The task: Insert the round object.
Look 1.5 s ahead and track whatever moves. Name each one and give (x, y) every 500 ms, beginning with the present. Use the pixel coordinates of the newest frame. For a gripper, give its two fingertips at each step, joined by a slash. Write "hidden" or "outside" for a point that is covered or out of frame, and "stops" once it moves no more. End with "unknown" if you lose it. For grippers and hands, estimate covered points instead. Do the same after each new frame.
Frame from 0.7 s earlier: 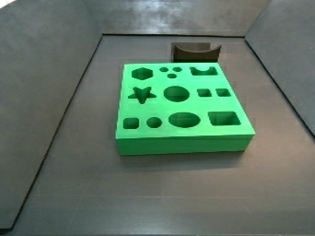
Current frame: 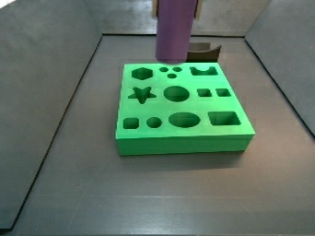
purple cylinder: (175, 25) (176, 48) (178, 70) (178, 86)
robot gripper: (155, 18)/(197, 19) (158, 43)/(195, 44) (162, 67)/(193, 68) (163, 84)/(193, 85)

